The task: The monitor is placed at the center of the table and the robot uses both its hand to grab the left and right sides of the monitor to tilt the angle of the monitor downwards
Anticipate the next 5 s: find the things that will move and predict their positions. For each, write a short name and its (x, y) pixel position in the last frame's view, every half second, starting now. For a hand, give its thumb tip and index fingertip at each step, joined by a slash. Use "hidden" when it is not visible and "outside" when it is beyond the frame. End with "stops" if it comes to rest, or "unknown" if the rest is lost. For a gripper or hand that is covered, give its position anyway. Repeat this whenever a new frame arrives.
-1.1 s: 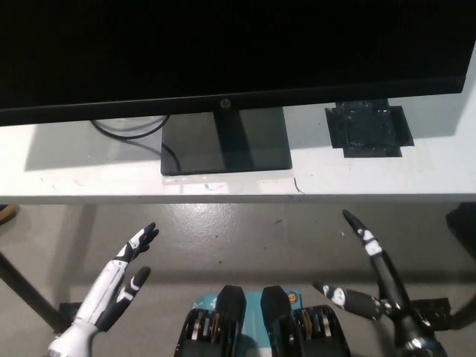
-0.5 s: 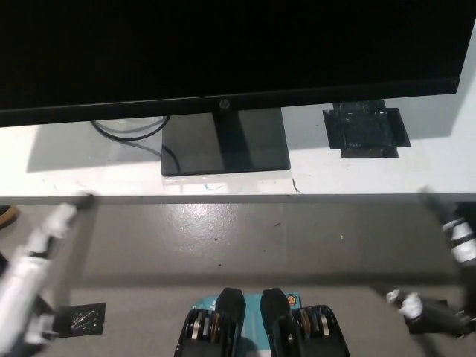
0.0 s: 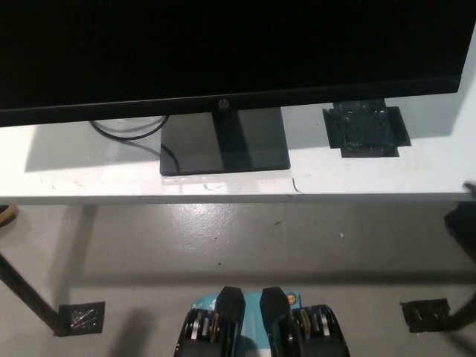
black HP monitor: (227, 63) (227, 63) (227, 63) (223, 63) (225, 61) (228, 57) (225, 57) (225, 53) (230, 45) (228, 40) (225, 35)
looped black cable: (130, 123) (130, 123) (130, 123) (124, 123) (126, 120) (127, 113) (126, 113) (127, 109) (131, 102) (128, 97) (120, 90)
right robot hand: (466, 185)/(475, 126) (466, 101)/(475, 48) (451, 48)/(475, 15) (431, 63)/(473, 30) (432, 72)/(470, 41) (438, 82)/(474, 48) (429, 78)/(468, 47) (416, 81)/(459, 48) (410, 84)/(455, 47) (408, 78)/(452, 38) (404, 89)/(448, 43)

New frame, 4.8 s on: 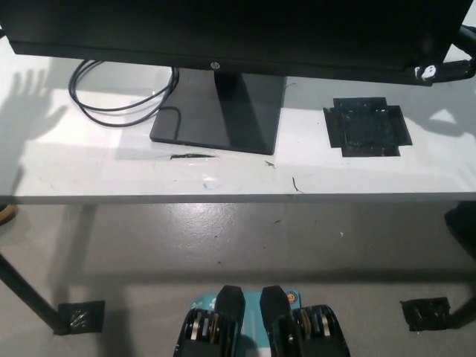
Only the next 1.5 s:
looped black cable: (123, 93) (114, 86) (120, 89) (122, 91)
left robot hand: outside (45, 77)/(18, 28) (59, 196)/(42, 152) (111, 264)/(113, 205)
right robot hand: (405, 74)/(450, 33) (403, 112)/(445, 59) (434, 192)/(458, 143) (367, 251)/(391, 189)

